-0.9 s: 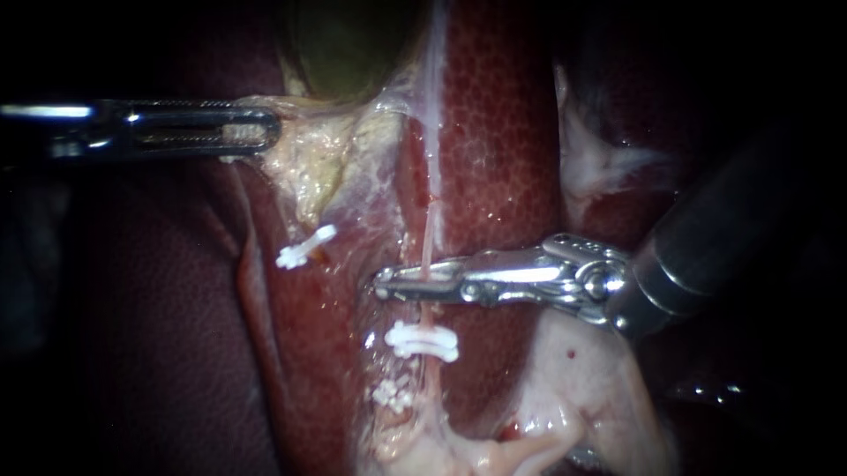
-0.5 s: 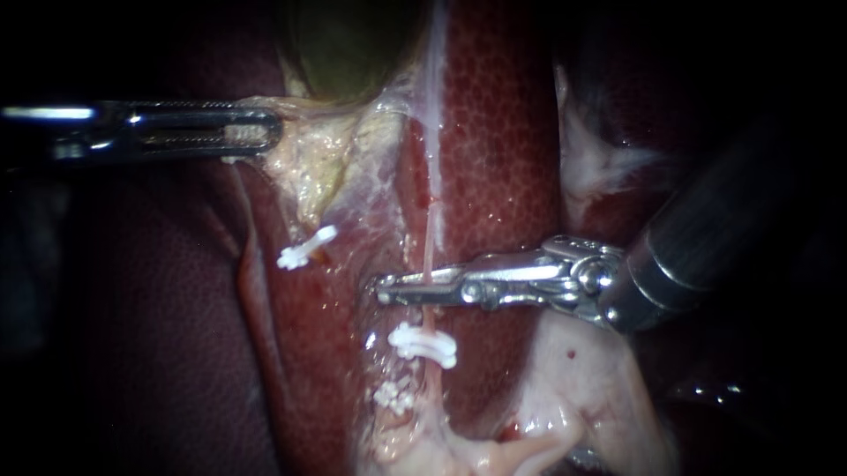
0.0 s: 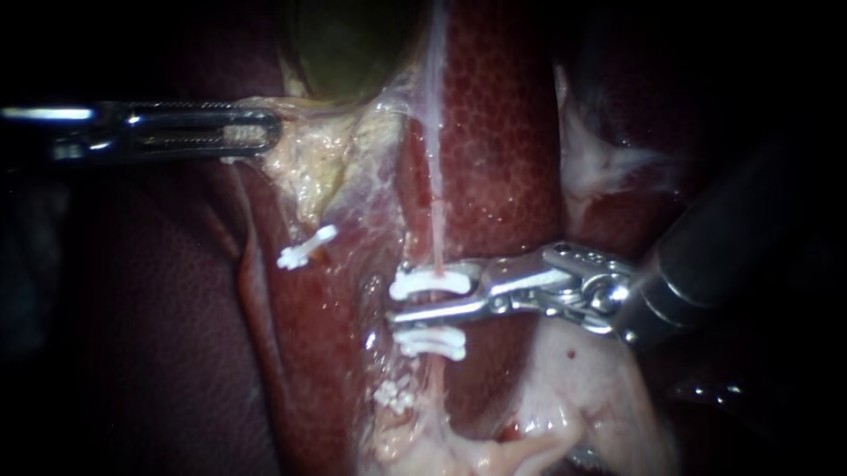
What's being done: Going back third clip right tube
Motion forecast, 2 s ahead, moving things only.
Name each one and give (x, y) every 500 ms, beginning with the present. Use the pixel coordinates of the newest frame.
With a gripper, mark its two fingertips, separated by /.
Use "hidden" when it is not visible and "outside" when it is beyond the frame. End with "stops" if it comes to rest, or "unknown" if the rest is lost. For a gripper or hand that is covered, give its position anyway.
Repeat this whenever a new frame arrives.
green gallbladder with clipped duct stump: (337, 99) (337, 99) (339, 100) (346, 108) (360, 116)
left gripper: (279, 126)/(277, 139) (279, 126)/(277, 140) (282, 129)/(279, 142) (305, 142)/(302, 155) (353, 172)/(349, 185)
right gripper: (397, 271)/(390, 320) (444, 259)/(440, 319) (486, 244)/(486, 316) (504, 227)/(510, 311) (504, 227)/(510, 311)

